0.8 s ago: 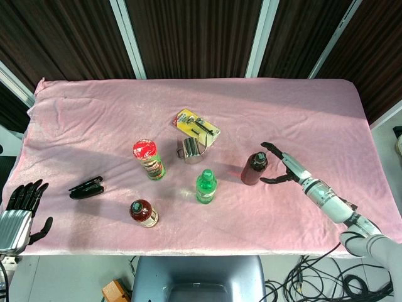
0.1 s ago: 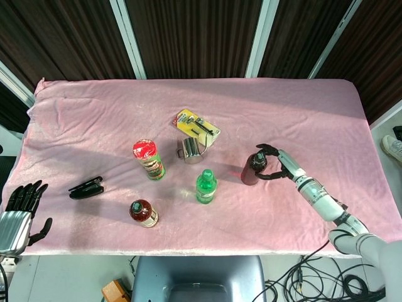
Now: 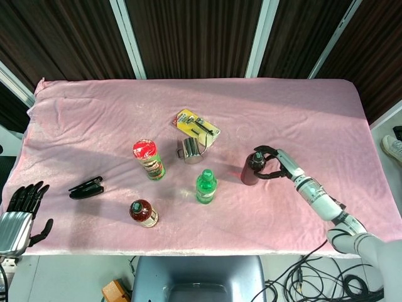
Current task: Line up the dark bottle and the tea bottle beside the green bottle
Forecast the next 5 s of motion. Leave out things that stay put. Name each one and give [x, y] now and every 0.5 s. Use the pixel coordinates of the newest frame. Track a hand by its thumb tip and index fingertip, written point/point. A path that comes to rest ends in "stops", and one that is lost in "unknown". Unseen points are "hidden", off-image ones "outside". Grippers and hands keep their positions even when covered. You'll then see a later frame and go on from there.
dark bottle: [253, 169] [251, 165] [244, 172] [232, 183] [226, 188] [227, 190] stops
left robot hand: [51, 220]/[49, 186] [51, 220]/[49, 186] [51, 220]/[48, 186] [51, 220]/[48, 187] [52, 222]/[49, 187] [53, 222]/[50, 187] [55, 223]/[52, 188] [66, 225]/[64, 188] [103, 233]/[107, 189] [132, 231]/[131, 190] [145, 227]/[145, 189]
right robot hand: [254, 173]/[254, 149] [251, 169]/[254, 148] [244, 178]/[246, 155] [232, 189]/[232, 166] [227, 195]/[226, 171] [228, 196]/[225, 171] [240, 200]/[235, 168] [267, 210]/[264, 170] [318, 234]/[321, 191] [323, 239]/[325, 196] [322, 242]/[323, 199]

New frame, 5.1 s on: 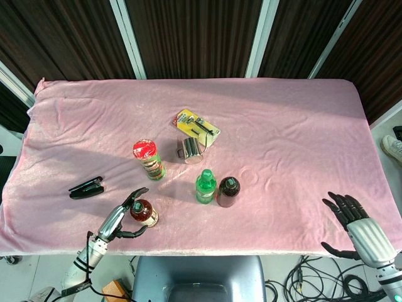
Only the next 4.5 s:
amber tea bottle with cream label: [144, 213] [150, 213] [150, 203] [164, 191] [174, 186] [179, 189] [180, 191] [177, 192] stops
left robot hand: [147, 226]/[148, 189] [155, 224]/[156, 200] [156, 212]/[157, 189] [170, 200]/[171, 177] [180, 194]/[177, 171] [184, 197]/[182, 173] [184, 200]/[186, 177] [181, 202]/[181, 171] [129, 204]/[126, 169] [69, 224]/[63, 188]
right robot hand: [322, 243]/[323, 200] [322, 244]/[323, 200] [322, 244]/[323, 201] [322, 243]/[322, 200] [322, 242]/[322, 199] [322, 242]/[322, 199] [321, 243]/[321, 200] [320, 243]/[320, 201] [323, 241]/[326, 198] [330, 233]/[337, 192]

